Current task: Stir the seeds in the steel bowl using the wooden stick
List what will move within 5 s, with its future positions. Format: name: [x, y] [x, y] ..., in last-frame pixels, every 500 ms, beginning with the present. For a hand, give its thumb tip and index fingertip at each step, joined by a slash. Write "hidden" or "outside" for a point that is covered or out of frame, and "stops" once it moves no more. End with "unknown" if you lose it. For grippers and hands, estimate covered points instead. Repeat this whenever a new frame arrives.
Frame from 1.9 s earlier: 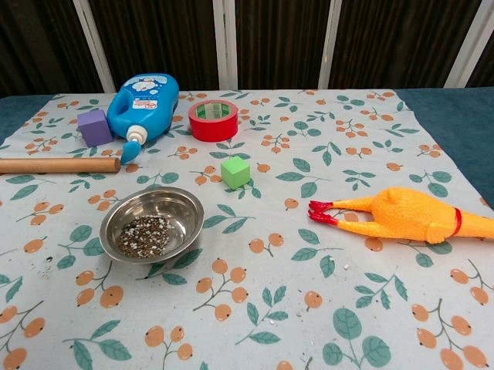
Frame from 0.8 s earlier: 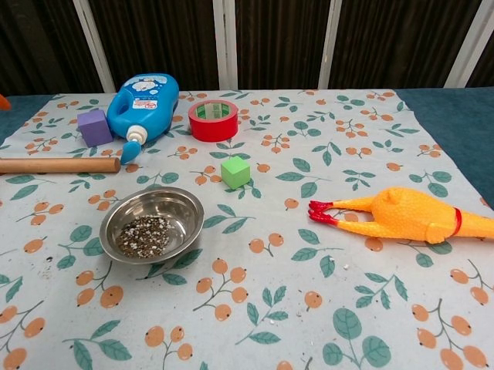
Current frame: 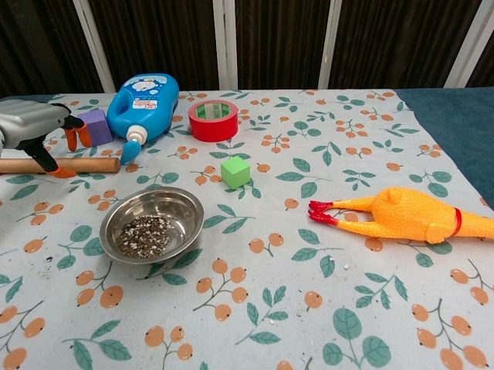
wooden stick: [57, 165] [57, 166] [52, 176] [50, 178] [52, 164] [59, 120] [93, 86] [128, 94] [146, 117] [156, 137] [156, 155]
robot hand with orange fingertips: [76, 174]/[88, 146] [88, 178]/[97, 156] [93, 179]/[97, 161] [95, 173]/[96, 156] [98, 154]/[98, 135] [97, 89]/[92, 69] [108, 25]/[118, 15] [133, 37]/[144, 18] [150, 68]/[160, 50] [161, 91]/[171, 72] [161, 115]/[172, 94]

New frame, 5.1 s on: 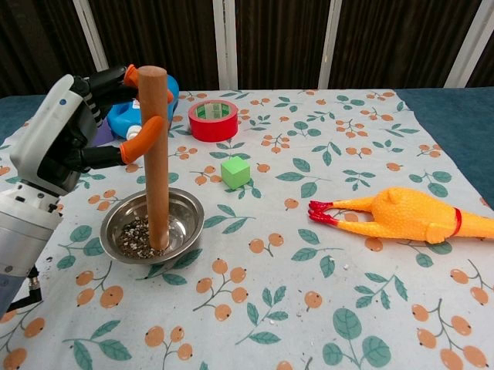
wooden stick: [156, 159] [158, 141] [161, 127] [158, 149] [154, 155] [144, 106] [74, 69] [11, 117] [17, 181] [19, 214] [36, 213]
robot hand with orange fingertips: [161, 119]/[171, 99] [162, 99]/[173, 79] [165, 82]/[176, 63] [164, 108]/[175, 88] [159, 115]/[170, 96] [146, 63]/[159, 43] [83, 31]/[97, 8] [33, 113]/[36, 86] [31, 192]/[45, 173] [32, 224]/[49, 206] [32, 229]/[65, 193]

